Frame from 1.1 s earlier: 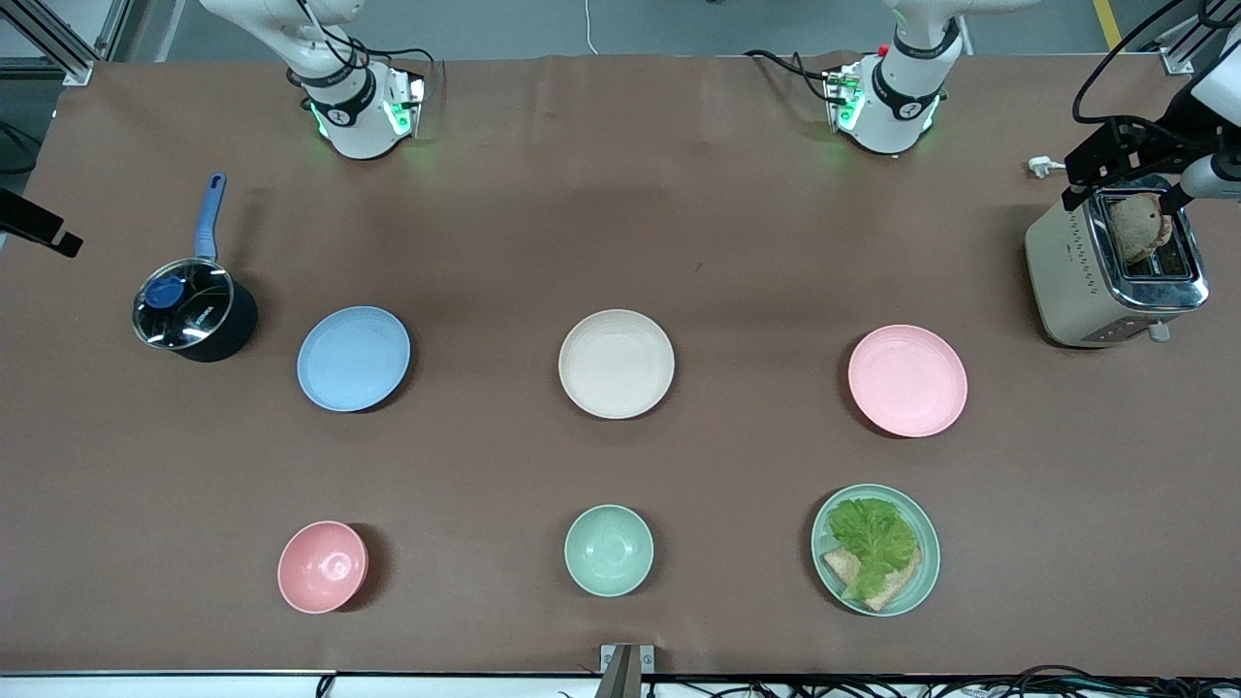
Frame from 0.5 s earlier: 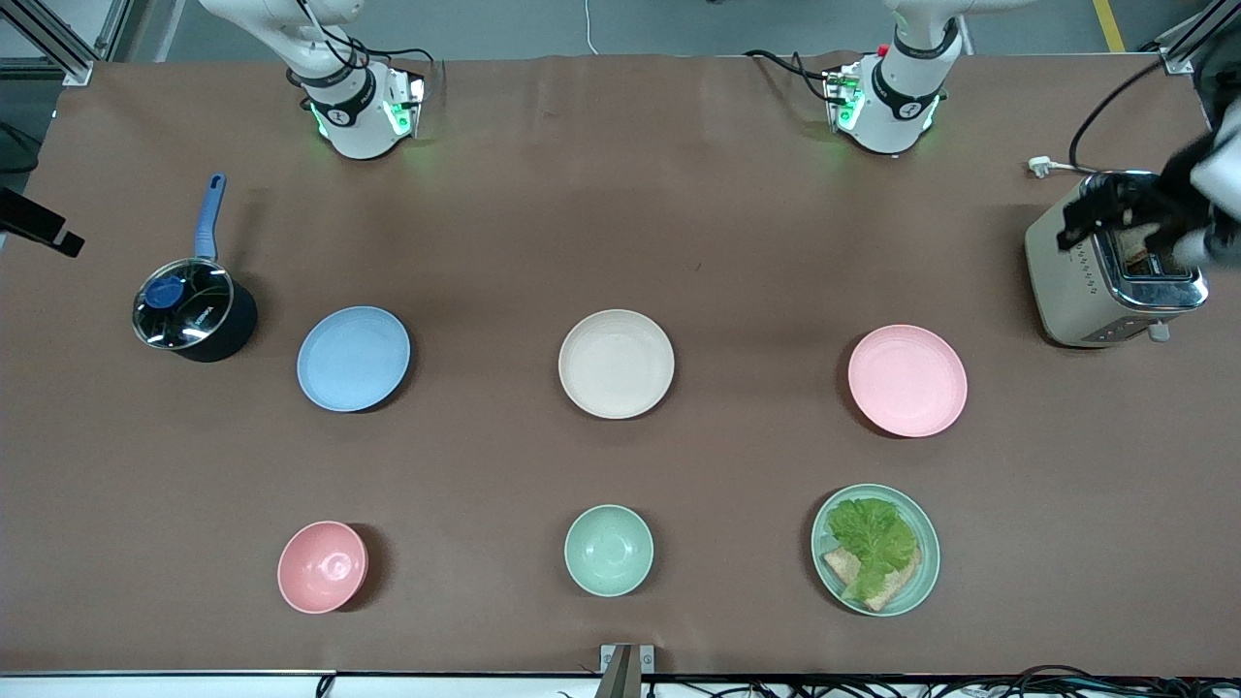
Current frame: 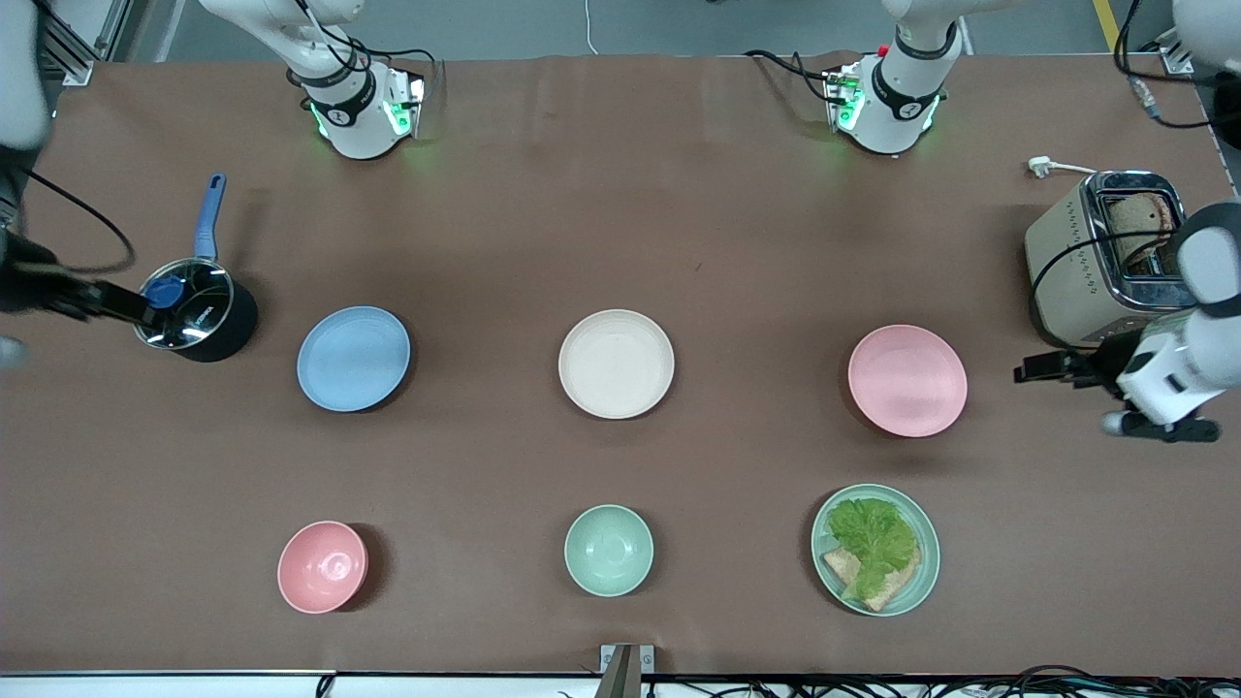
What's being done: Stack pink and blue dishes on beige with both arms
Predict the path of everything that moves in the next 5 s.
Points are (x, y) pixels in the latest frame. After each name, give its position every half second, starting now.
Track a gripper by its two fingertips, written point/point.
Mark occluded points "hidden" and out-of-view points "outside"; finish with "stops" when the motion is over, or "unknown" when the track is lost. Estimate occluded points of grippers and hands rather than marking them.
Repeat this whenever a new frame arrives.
pink plate: (907, 380) (907, 380) (907, 380) (899, 379) (844, 373) (701, 367) (644, 359) (622, 361) stops
blue plate: (353, 359) (353, 359) (353, 359) (353, 359) (354, 359) (351, 360) (309, 359) (353, 364) (465, 365) (567, 353) (618, 347)
robot's left gripper: (1021, 374)/(1076, 379) (967, 386)/(1011, 397) (955, 388)/(971, 392) (960, 393)/(962, 393) (905, 375)/(907, 376) (750, 364)/(752, 364) (697, 353)/(700, 352) (674, 350)/(680, 349) (690, 382)/(729, 377) (845, 401)/(916, 391) (970, 340)/(1057, 339)
robot's right gripper: (84, 313)/(149, 322) (208, 366)/(260, 363) (267, 381)/(303, 369) (290, 377)/(315, 368) (306, 373)/(321, 368) (315, 370)/(319, 369) (261, 368)/(263, 367) (294, 366)/(297, 366) (401, 368)/(404, 368) (528, 342)/(532, 342) (577, 337)/(580, 338)

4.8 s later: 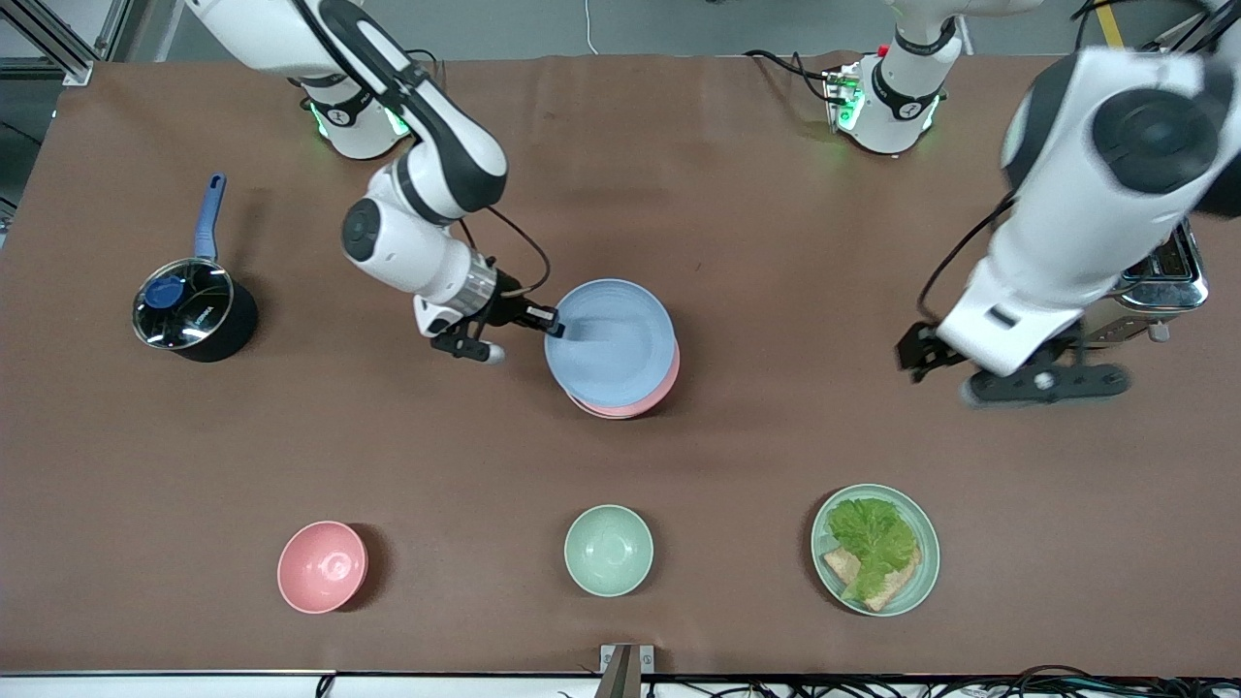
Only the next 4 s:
robot's left gripper: (917, 376)/(998, 371) (1035, 286)/(1131, 291) (1078, 216)/(1167, 220) (1061, 207)/(1146, 211) (1036, 215)/(1117, 214) (1015, 219)/(1096, 217) (1031, 213)/(1114, 212) (1034, 200)/(1117, 201) (1037, 200)/(1121, 200)
robot's right gripper: (560, 334)/(564, 335) (582, 341)/(585, 342) (583, 339)/(587, 340) (578, 340)/(588, 342) (544, 350)/(580, 360) (430, 363)/(474, 372) (214, 327)/(271, 346) (31, 252)/(100, 275) outside/(69, 262)

